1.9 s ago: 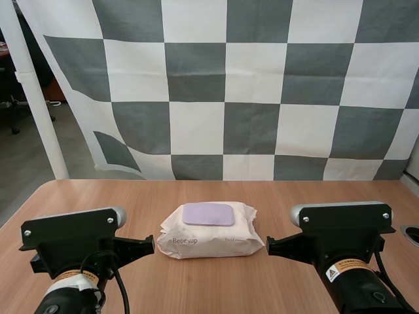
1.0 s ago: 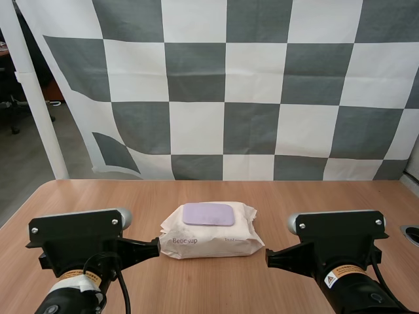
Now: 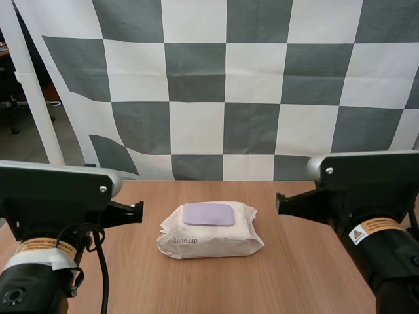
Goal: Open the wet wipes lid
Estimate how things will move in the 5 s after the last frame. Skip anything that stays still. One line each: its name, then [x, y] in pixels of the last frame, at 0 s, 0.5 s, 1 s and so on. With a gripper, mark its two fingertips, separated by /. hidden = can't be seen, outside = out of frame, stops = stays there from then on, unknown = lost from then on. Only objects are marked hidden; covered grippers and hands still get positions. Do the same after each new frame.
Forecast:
wet wipes pack with purple lid: [210, 230] [210, 230] [210, 230] [210, 230] [210, 230] [210, 230] [210, 230] [210, 230] [213, 230] [222, 230] [226, 231]
robot's left gripper: [91, 172]/[91, 172] [50, 102]/[50, 102] [86, 141]/[86, 141] [121, 160]/[121, 160] [127, 175]/[139, 184] [127, 178]/[147, 200] [131, 188]/[150, 211] [136, 195]/[155, 217] [160, 208]/[177, 230] [181, 195]/[196, 219] [182, 217]/[192, 242]
robot's right gripper: [320, 172]/[320, 172] [335, 133]/[335, 133] [314, 159]/[314, 159] [291, 168]/[291, 168] [289, 171]/[291, 170] [276, 181]/[306, 159] [274, 178]/[304, 157] [273, 178]/[303, 157] [274, 180]/[304, 160] [274, 183]/[304, 162] [274, 185]/[304, 164]

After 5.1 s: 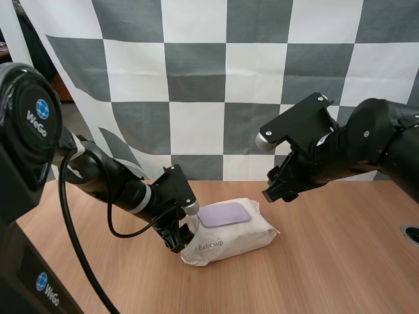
robot's left gripper: [185, 218]/[195, 242] [190, 218]/[197, 235] [195, 222]/[195, 222] [191, 215]/[200, 239] [191, 204]/[201, 228] [200, 219]/[207, 242] [204, 221]/[209, 231] [207, 227]/[210, 234] [209, 231]/[211, 239] stops
robot's right gripper: [273, 185]/[303, 164] [266, 192]/[295, 172] [255, 224]/[275, 195] [259, 234]/[271, 199] [258, 238]/[271, 203] [256, 238]/[269, 204] [256, 238]/[269, 203] [261, 233]/[264, 197] [250, 229]/[252, 195] [256, 232]/[255, 198] [248, 237]/[247, 204]

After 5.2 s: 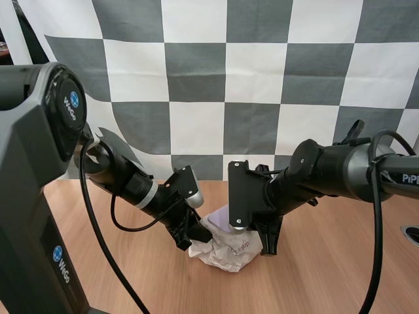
wet wipes pack with purple lid: [232, 233] [232, 234] [232, 233] [232, 233] [233, 234] [234, 235] [234, 235] [233, 235] [234, 234] [237, 229] [240, 225]
robot's left gripper: [208, 234]/[210, 241] [207, 236]/[209, 242] [207, 236]/[209, 242] [207, 236]/[209, 242] [209, 237]/[210, 243] [210, 238]/[211, 242] [210, 238]/[211, 242] [209, 238]/[210, 243] [208, 234]/[209, 241] [208, 204]/[215, 224] [190, 188]/[199, 209]
robot's right gripper: [247, 229]/[247, 210] [252, 225]/[250, 211] [250, 220]/[250, 219] [247, 209]/[247, 209] [238, 194]/[238, 193] [231, 185]/[231, 185] [227, 187]/[227, 187] [223, 189]/[223, 189] [239, 143]/[239, 143] [274, 141]/[274, 141] [293, 130]/[293, 130]

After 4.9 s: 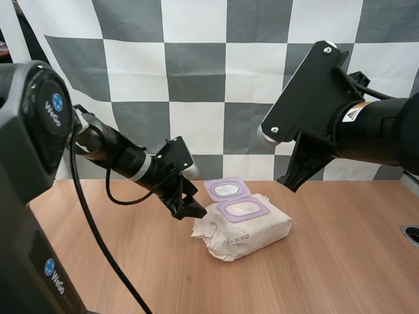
robot's left gripper: [195, 194]/[203, 215] [179, 157]/[192, 180] [175, 132]/[175, 132] [182, 133]/[182, 133] [199, 136]/[200, 136] [153, 135]/[153, 135] [104, 182]/[104, 182] [103, 194]/[103, 194] [122, 203]/[122, 203] [131, 221]/[131, 221] [118, 224]/[118, 224]
robot's right gripper: [291, 131]/[291, 131] [302, 114]/[303, 114] [312, 93]/[312, 93] [314, 99]/[315, 99] [336, 91]/[337, 91] [323, 130]/[323, 130] [318, 166]/[318, 166] [306, 206]/[306, 206] [305, 206]/[306, 206] [310, 228]/[310, 228] [307, 234]/[308, 234]

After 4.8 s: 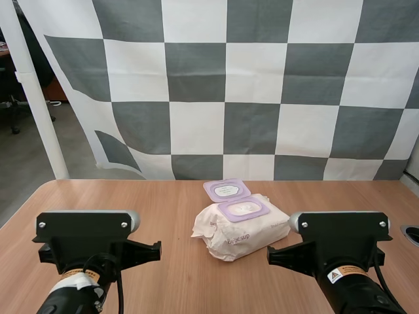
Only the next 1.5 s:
robot's left gripper: [119, 224]/[119, 224] [114, 224]/[115, 224] [110, 224]/[110, 224] [112, 222]/[113, 222]
robot's right gripper: [308, 233]/[308, 233] [298, 235]/[298, 235] [292, 234]/[292, 234] [292, 234]/[292, 234]

